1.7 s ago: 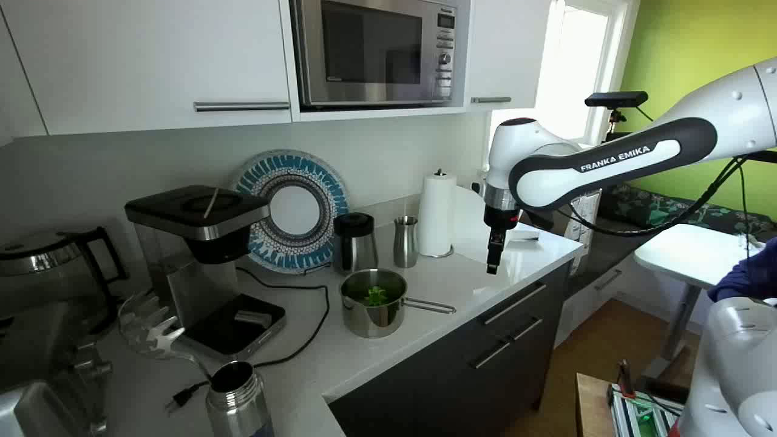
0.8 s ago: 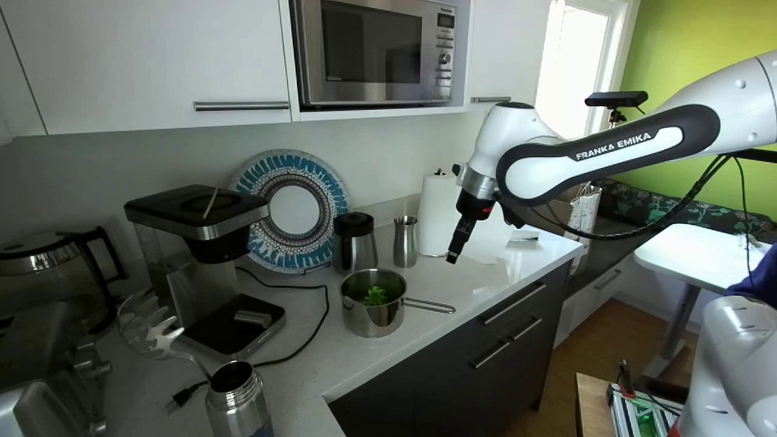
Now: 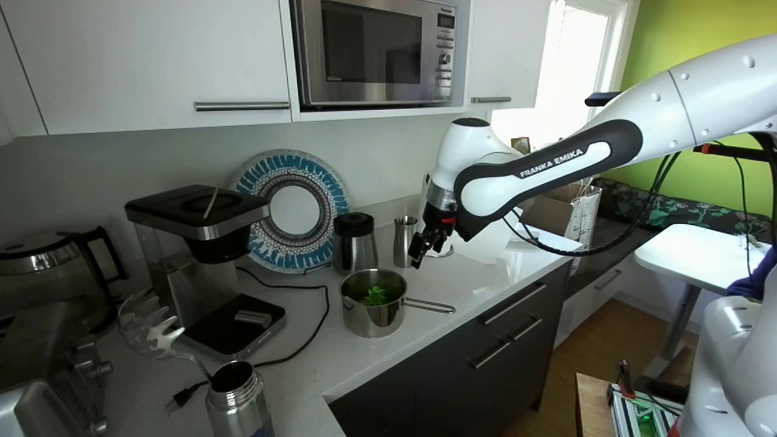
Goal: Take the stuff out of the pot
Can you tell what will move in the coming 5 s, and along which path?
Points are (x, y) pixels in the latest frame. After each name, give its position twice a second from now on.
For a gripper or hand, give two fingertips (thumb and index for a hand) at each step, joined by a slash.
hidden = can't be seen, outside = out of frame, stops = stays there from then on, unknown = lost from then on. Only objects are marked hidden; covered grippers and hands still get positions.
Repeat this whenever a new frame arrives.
steel saucepan: (375, 303) (375, 303) (375, 303) (376, 303) (379, 299) (386, 270) (387, 265) (375, 262) (362, 253) (348, 244) (351, 242)
green plastic utensil: (375, 296) (375, 296) (375, 296) (375, 296) (376, 292) (383, 264) (377, 262) (362, 262) (348, 255) (334, 249) (339, 250)
metal spoon: hidden hidden hidden hidden hidden (375, 275) (376, 276) (366, 277) (354, 271) (340, 264) (341, 265)
shiny metal kitchen gadget: hidden hidden hidden hidden hidden (392, 277) (393, 273) (381, 269) (367, 262) (352, 254) (354, 255)
gripper: (436, 250)/(417, 266) (421, 271)/(397, 284) (408, 285)/(385, 294) (401, 287)/(394, 291) (399, 283)/(398, 284) (406, 247)/(405, 248) (405, 242)/(404, 243) (392, 240)/(391, 241) (370, 220)/(369, 222) (361, 216)/(360, 217) (360, 214)/(360, 216)

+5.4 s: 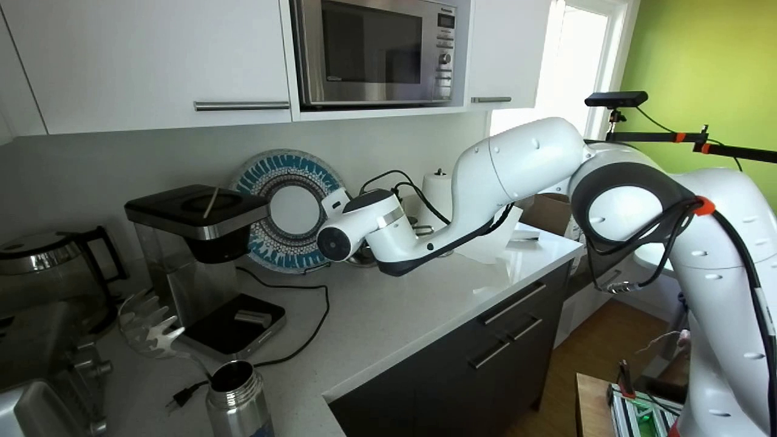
steel saucepan: (358, 237) (365, 232) (367, 226) (366, 222) (363, 218) (374, 219) (412, 238) (454, 257) (449, 262) (453, 250) (439, 252)
human hand: outside outside outside outside outside outside (702, 254)/(688, 264) (716, 255)/(701, 265) (716, 247)/(702, 250) (712, 262)/(696, 267) (732, 280)/(724, 293)
gripper: (366, 207)/(366, 208) (362, 207)/(362, 209) (343, 205)/(344, 206) (345, 214)/(346, 215) (349, 195)/(349, 197) (362, 186)/(362, 188) (427, 208)/(426, 209) (469, 230)/(468, 231) (464, 241)/(463, 242) (479, 236)/(478, 236) (460, 245)/(458, 246)

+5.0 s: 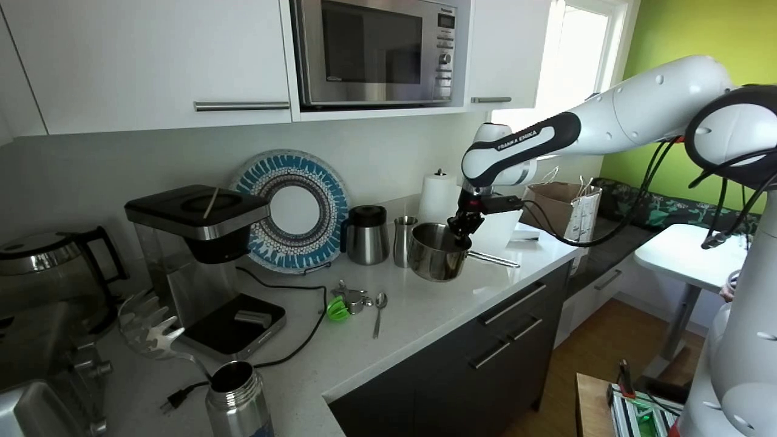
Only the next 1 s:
steel saucepan: (439, 252) (444, 268) (435, 276)
human hand: (732, 280)/(724, 293) (721, 290)/(712, 300) (713, 290)/(704, 301)
gripper: (460, 245)/(458, 246) (464, 257)/(463, 258) (457, 265)/(455, 266)

